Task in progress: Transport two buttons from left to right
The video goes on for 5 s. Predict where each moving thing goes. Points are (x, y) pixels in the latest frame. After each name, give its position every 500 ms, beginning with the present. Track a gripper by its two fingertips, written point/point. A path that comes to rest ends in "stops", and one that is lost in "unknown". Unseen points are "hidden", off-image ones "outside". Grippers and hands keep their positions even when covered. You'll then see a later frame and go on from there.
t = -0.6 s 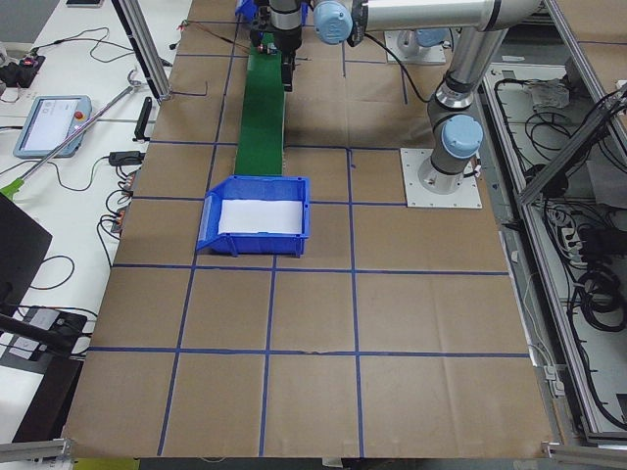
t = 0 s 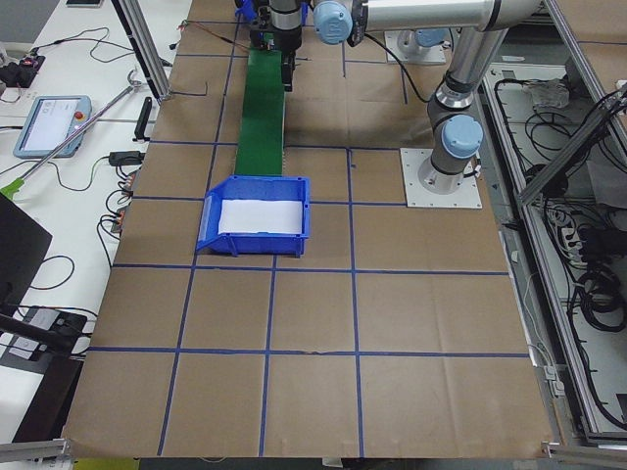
robot's right gripper: (263, 45)/(268, 33) (264, 50)/(270, 38) (273, 52)/(276, 43) (274, 46)/(277, 41) (268, 20)/(271, 14) outside outside outside (272, 8)/(272, 3) (271, 10)/(270, 2) outside

